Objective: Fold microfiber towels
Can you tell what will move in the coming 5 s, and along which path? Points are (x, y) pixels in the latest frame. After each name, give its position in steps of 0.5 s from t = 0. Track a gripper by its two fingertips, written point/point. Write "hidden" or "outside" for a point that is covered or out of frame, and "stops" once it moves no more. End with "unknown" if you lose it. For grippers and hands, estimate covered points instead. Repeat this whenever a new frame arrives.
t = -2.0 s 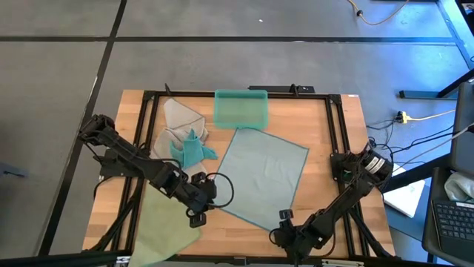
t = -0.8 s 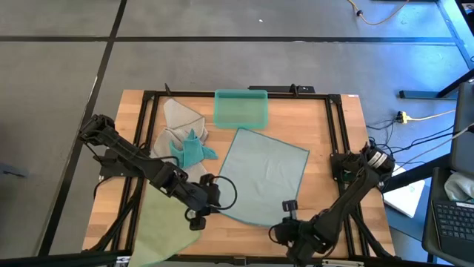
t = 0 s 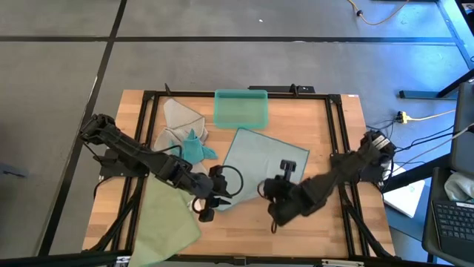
light blue microfiber towel: (260, 171) (258, 163) (258, 163) (257, 162) (257, 162) (257, 162) (257, 162) (257, 162) (257, 163) (260, 173) (264, 189)
robot's left gripper: (231, 198)/(230, 203) (226, 203)/(225, 207) (224, 203)/(224, 208) (225, 210)/(225, 214) (225, 205)/(225, 210) (227, 201)/(228, 209) (227, 199)/(229, 209) (226, 199)/(228, 208) (226, 200)/(227, 208) (223, 208)/(223, 208) (226, 208)/(226, 208)
robot's right gripper: (269, 181)/(269, 181) (270, 170)/(270, 169) (274, 167)/(274, 167) (270, 167)/(271, 166) (271, 167)/(271, 166) (271, 167)/(271, 166) (271, 167)/(271, 167) (271, 167)/(271, 167) (271, 168)/(271, 167) (275, 176)/(275, 175) (292, 210)/(292, 209)

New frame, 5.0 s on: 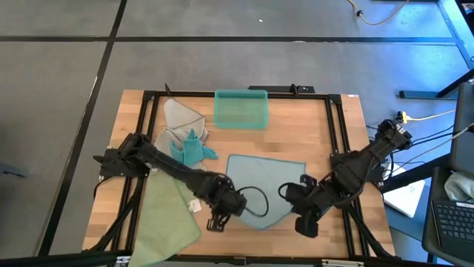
robot's left gripper: (226, 208)/(226, 208) (235, 175)/(235, 175) (233, 171)/(233, 171) (240, 164)/(240, 164) (240, 158)/(240, 160) (235, 153)/(236, 156) (233, 153)/(234, 156) (229, 172)/(229, 174) (217, 190)/(216, 192) (219, 196)/(217, 201) (227, 191)/(222, 200)
robot's right gripper: (292, 210)/(292, 209) (299, 189)/(300, 189) (302, 182)/(303, 181) (302, 176)/(303, 175) (302, 172)/(303, 171) (304, 169)/(306, 167) (303, 171)/(307, 166) (289, 189)/(292, 183) (301, 211)/(304, 205) (306, 216)/(309, 209) (307, 226)/(310, 219)

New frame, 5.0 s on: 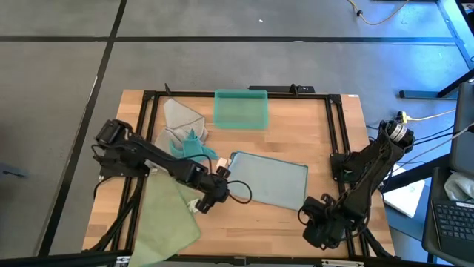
robot's left gripper: (227, 191)/(222, 200) (228, 185)/(223, 194) (226, 189)/(220, 198) (225, 190)/(220, 199) (226, 187)/(222, 195) (224, 191)/(224, 192) (225, 193)/(225, 193) (243, 197)/(243, 197) stops
robot's right gripper: (307, 226)/(310, 219) (306, 231)/(309, 224) (305, 231)/(309, 224) (302, 229)/(306, 223) (302, 229)/(305, 223) (301, 230)/(305, 224) (282, 216)/(286, 211) (266, 209)/(269, 203) (250, 197)/(253, 186) (245, 205)/(247, 195) (243, 197)/(245, 190)

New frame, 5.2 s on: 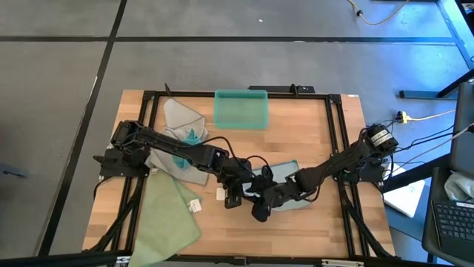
light blue microfiber towel: (273, 187) (273, 187) (270, 188) (270, 189) (277, 190) (285, 192) (285, 192) (286, 192) (283, 195) (280, 202) (280, 204)
robot's left gripper: (243, 197)/(243, 197) (244, 197)/(244, 197) (245, 185)/(245, 187) (246, 163)/(246, 164) (243, 165)/(243, 166) (246, 173)/(246, 173) (253, 206)/(251, 211) (258, 221)/(258, 227) (268, 205)/(269, 211) (270, 217)/(271, 223) (268, 221)/(268, 226)
robot's right gripper: (244, 197)/(245, 191) (244, 195)/(245, 194) (245, 197)/(245, 197) (248, 207)/(248, 207) (276, 203)/(276, 203) (293, 201)/(293, 201) (287, 202)/(288, 202) (282, 203)/(282, 203) (271, 219)/(271, 218) (274, 220)/(274, 220) (273, 217)/(273, 216)

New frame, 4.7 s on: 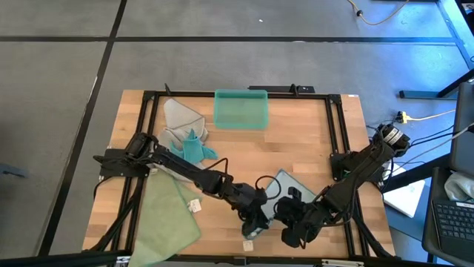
robot's left gripper: (268, 223)/(268, 228) (264, 221)/(265, 226) (263, 217)/(263, 223) (264, 213)/(265, 219) (266, 217)/(266, 223) (260, 218)/(261, 224) (256, 220)/(257, 226) (250, 223)/(250, 229) (244, 227)/(244, 234) (244, 228)/(244, 232) (242, 233)/(242, 233)
robot's right gripper: (274, 218)/(274, 218) (273, 217)/(273, 216) (273, 218)/(273, 218) (273, 219)/(273, 218) (271, 217)/(271, 216) (265, 214)/(265, 214) (266, 213)/(266, 212) (267, 210)/(267, 210) (267, 210)/(267, 210) (267, 210)/(267, 209) (269, 213)/(269, 213)

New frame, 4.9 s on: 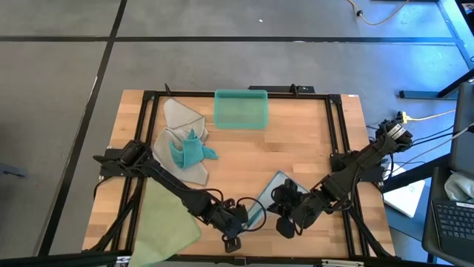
light blue microfiber towel: (275, 204) (281, 205) (284, 204) (284, 201) (285, 200) stops
robot's left gripper: (243, 232)/(243, 232) (244, 227)/(244, 227) (256, 206)/(256, 206) (264, 193)/(264, 193) (271, 195)/(271, 195) (275, 190)/(275, 190) (276, 188)/(276, 190) (275, 174)/(273, 180) (250, 194)/(250, 198) (264, 195)/(264, 200) (273, 206)/(272, 211)
robot's right gripper: (268, 210)/(268, 210) (279, 227)/(279, 227) (286, 229)/(287, 229) (297, 214)/(297, 213) (301, 217)/(302, 217) (310, 207)/(310, 207) (308, 208)/(311, 206) (309, 211)/(316, 206) (287, 232)/(292, 230) (296, 224)/(301, 223) (291, 214)/(296, 212)

